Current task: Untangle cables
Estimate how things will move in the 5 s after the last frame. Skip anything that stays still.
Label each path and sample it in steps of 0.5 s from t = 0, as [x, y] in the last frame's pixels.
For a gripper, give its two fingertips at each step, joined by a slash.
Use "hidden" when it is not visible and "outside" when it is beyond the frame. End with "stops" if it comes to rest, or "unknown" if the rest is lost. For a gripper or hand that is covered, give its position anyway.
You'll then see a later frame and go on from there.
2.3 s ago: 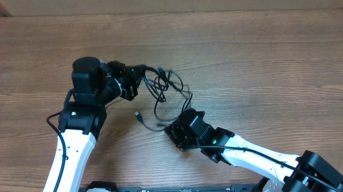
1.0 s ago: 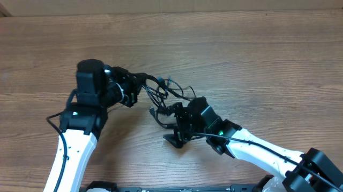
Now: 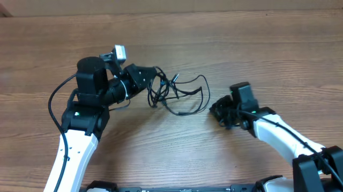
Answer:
black cable with white-tipped plug: [171, 93] [168, 98] [168, 97] [168, 91] [167, 87] [167, 86] [162, 95] [163, 102] [166, 106] [174, 103] [178, 101]
black cable with silver plugs: [173, 91] [169, 94] [167, 92] [166, 84] [165, 80] [164, 80] [161, 83] [170, 88] [176, 94] [184, 95] [188, 93]
black cable with black plugs: [180, 97] [180, 103] [178, 103] [176, 100] [178, 97] [180, 97] [180, 102] [185, 106] [189, 108] [194, 106] [199, 104]
robot's left gripper: [155, 72]/[155, 72] [149, 83]/[149, 83] [149, 70]/[149, 70] [141, 68]/[141, 68] [139, 71]/[138, 70] [131, 69]/[131, 68] [134, 62]/[134, 62] [155, 76]/[155, 76] [161, 82]/[161, 82] [162, 86]/[162, 86] [160, 85]/[160, 85]
robot's right gripper: [212, 109]/[212, 109] [232, 105]/[235, 110] [202, 105]/[212, 115] [170, 105]/[187, 115] [157, 100]/[179, 95] [187, 113]/[187, 113] [180, 107]/[207, 102] [175, 110]/[196, 99] [188, 94]/[197, 92] [225, 82]/[229, 84] [248, 79]/[259, 85]

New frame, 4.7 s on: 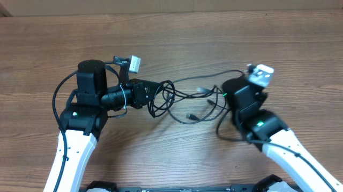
black cable with white-tipped plug: [178, 101] [179, 101] [175, 101] [171, 100] [170, 97] [169, 93] [169, 92] [168, 95] [168, 97] [169, 100] [172, 102]
black cable with silver plugs: [188, 93] [188, 93] [185, 94] [179, 94] [178, 92] [177, 90] [177, 89] [179, 92] [180, 95] stops
black cable with black plugs: [197, 104] [200, 104] [198, 105] [194, 107] [192, 107] [189, 107] [188, 107] [190, 107] [192, 108] stops
robot's left gripper: [161, 86]/[161, 86] [160, 85]/[160, 85] [160, 84]/[160, 84] [156, 83]/[156, 83] [146, 80]/[146, 80] [149, 66]/[149, 66] [155, 61]/[155, 61] [157, 59]/[158, 59] [161, 75]/[161, 75] [168, 86]/[169, 87] [145, 91]/[155, 88]
robot's right gripper: [245, 78]/[252, 81] [220, 83]/[238, 87] [187, 102]/[203, 91] [173, 106]/[192, 100] [166, 106]/[184, 118] [159, 109]/[177, 121] [167, 112]/[189, 119] [167, 128]/[189, 128] [180, 123]/[201, 109] [180, 89]/[194, 79] [192, 86]/[192, 86]

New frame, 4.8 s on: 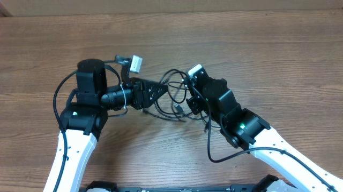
black cable with white-tipped plug: [173, 101] [171, 103] [170, 106] [169, 99] [167, 87] [165, 68] [160, 69] [163, 68] [167, 67] stops
black cable with silver plugs: [181, 96] [180, 93] [180, 89] [181, 88] [181, 86] [178, 85] stops
robot's left gripper: [159, 85]/[166, 87] [137, 91]/[148, 87] [132, 95]/[152, 86] [153, 97]/[166, 92] [159, 58]/[159, 58] [158, 48]/[158, 48] [164, 54]/[164, 54] [145, 44]/[145, 44] [159, 46]/[159, 46] [162, 45]/[162, 45] [169, 48]/[169, 48]
robot's right gripper: [189, 83]/[189, 83] [192, 88]/[195, 87] [184, 96]/[211, 89] [198, 101]/[227, 96] [195, 104]/[223, 104] [173, 79]/[200, 66] [174, 64]/[179, 60] [185, 76]/[185, 76] [176, 79]/[176, 79] [165, 90]/[168, 84] [172, 79]/[181, 70]

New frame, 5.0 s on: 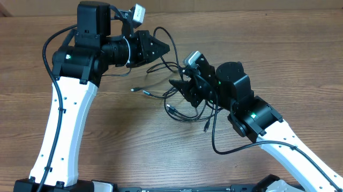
black cable with white-tipped plug: [166, 69] [169, 69] [173, 67] [190, 58] [208, 50] [239, 51] [321, 85] hidden hidden hidden hidden
robot's left gripper: [169, 48]/[169, 48] [172, 50]/[172, 50] [172, 50]/[172, 50] [173, 51]/[173, 51] [152, 57]/[173, 50] [145, 66]/[168, 58] stops
robot's right gripper: [172, 79]/[181, 70] [171, 76]/[180, 67] [180, 66]/[200, 54] [196, 53]/[200, 51] [202, 59]/[202, 59] [279, 22]/[279, 22] outside outside outside outside [287, 49]/[306, 65]

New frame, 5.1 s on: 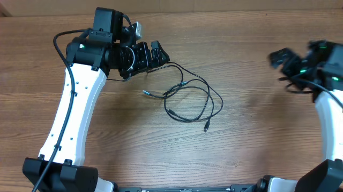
robot's left gripper: [145, 67]/[168, 58] [145, 67]/[168, 58] [145, 67]/[168, 58] [145, 67]/[168, 58] [145, 67]/[168, 58] [145, 67]/[168, 58] [145, 67]/[168, 58] [139, 64]/[164, 56] [107, 73]/[133, 66] [101, 77]/[130, 75] [106, 99]/[134, 99]
robot's right gripper: [268, 58]/[286, 73] [224, 71]/[241, 87] [217, 87]/[237, 103] [218, 91]/[238, 108] [217, 85]/[236, 102] [216, 80]/[231, 101] [208, 94]/[227, 114] [206, 93]/[225, 113] [205, 89]/[224, 109] stops

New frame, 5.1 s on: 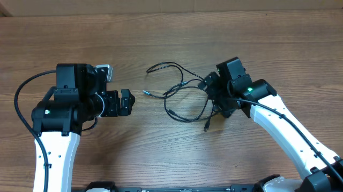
black cable with silver plugs: [178, 85] [178, 85] [178, 85] [177, 85] [176, 84] [175, 82] [175, 79] [176, 79] [177, 79] [182, 78] [185, 78]
black cable with black plugs: [193, 105] [193, 105] [193, 105] [192, 104] [191, 103] [190, 100] [189, 96] [190, 95] [191, 96] [193, 94] [195, 93]
robot's left gripper: [106, 100]/[134, 99] [109, 100]/[136, 98] [112, 102]/[137, 99] [113, 103]/[138, 100] [114, 104]/[139, 100] [116, 102]/[140, 99] [118, 100]/[142, 96] [131, 90]/[152, 91] [151, 86]/[171, 95] [153, 80]/[173, 90] [171, 82]/[188, 98]
robot's right gripper: [200, 85]/[217, 105] [190, 85]/[205, 101] [173, 86]/[187, 100] [172, 86]/[172, 86] [169, 80]/[169, 80] [167, 74]/[167, 74] [165, 66]/[165, 66] [171, 59]/[171, 59] [170, 67]/[170, 67] [190, 56]/[190, 56] [191, 56]/[191, 56]

